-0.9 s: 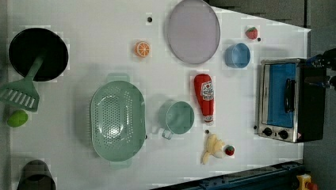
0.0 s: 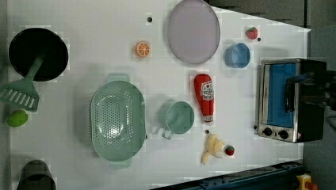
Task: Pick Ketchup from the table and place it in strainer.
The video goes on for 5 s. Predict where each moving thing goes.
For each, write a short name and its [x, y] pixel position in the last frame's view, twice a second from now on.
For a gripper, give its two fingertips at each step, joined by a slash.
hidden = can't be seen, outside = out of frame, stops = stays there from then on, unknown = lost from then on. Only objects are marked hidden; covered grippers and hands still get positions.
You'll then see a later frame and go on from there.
red ketchup bottle: [205, 96] [205, 96] [205, 96] [205, 96] [207, 96] [211, 97] [242, 93] [237, 91] [183, 107] [141, 118] [123, 121]
black robot gripper: [287, 81]/[301, 99] [253, 87]/[265, 98] [218, 93]/[228, 97] [203, 99]/[212, 100] [201, 102]/[209, 102] [208, 100]/[213, 101] [239, 97]/[245, 99] [233, 98]/[241, 100] [179, 113]/[187, 116] [135, 122]/[143, 124] [117, 122]/[125, 124]

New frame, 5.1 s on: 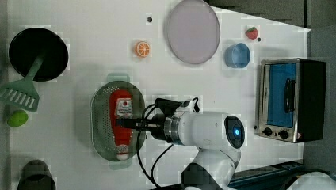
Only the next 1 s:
black robot gripper: [116, 122]/[124, 124] [162, 101]/[176, 109] [209, 79]/[228, 94]

